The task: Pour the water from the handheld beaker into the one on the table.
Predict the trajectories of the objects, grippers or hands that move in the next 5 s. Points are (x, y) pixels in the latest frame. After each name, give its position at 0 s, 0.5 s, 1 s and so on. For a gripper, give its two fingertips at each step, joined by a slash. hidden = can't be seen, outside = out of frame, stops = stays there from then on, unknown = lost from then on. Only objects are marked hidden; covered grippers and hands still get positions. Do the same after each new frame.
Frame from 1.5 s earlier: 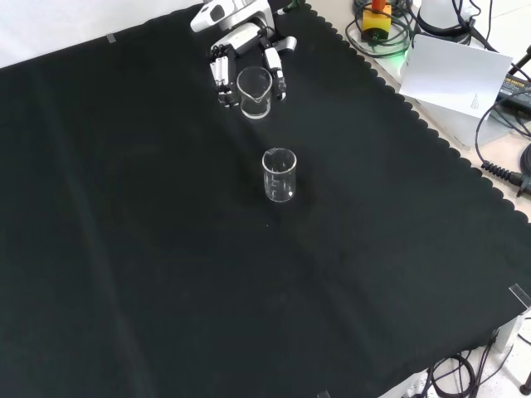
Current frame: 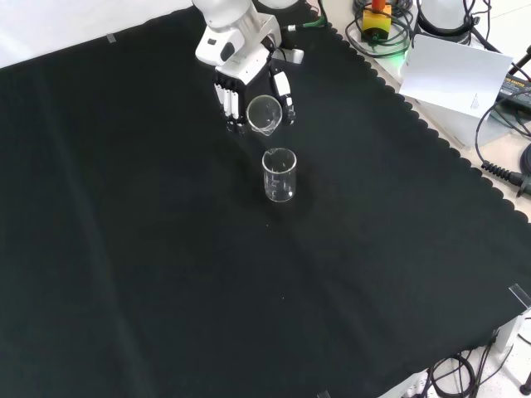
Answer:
clear glass beaker: (264, 114) (266, 117) (268, 120) (270, 122) (272, 124) (273, 125) (274, 126) stops
white and black robot gripper: (238, 129)/(290, 120) (239, 131)/(292, 122) (240, 133)/(293, 124) (243, 136)/(296, 126) (245, 139)/(298, 127) (247, 141)/(299, 129) (248, 142)/(300, 130) (250, 145)/(301, 130) stops

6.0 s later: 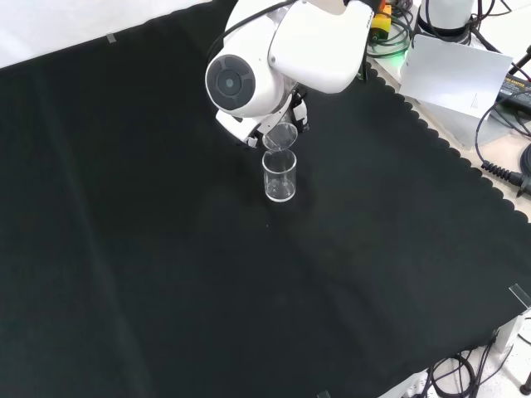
clear glass beaker: (279, 127) (281, 127) (282, 128) (283, 129) (283, 129) (284, 129) (284, 129) (285, 128) (283, 123) (276, 116) (267, 111)
white and black robot gripper: (255, 147)/(305, 129) (257, 148)/(307, 130) (259, 149)/(309, 130) (261, 149)/(310, 131) (261, 150)/(310, 132) (262, 151)/(310, 132) (262, 151)/(311, 132) (261, 149)/(311, 130) (256, 143)/(309, 124) (247, 135)/(302, 117) (240, 126)/(294, 113)

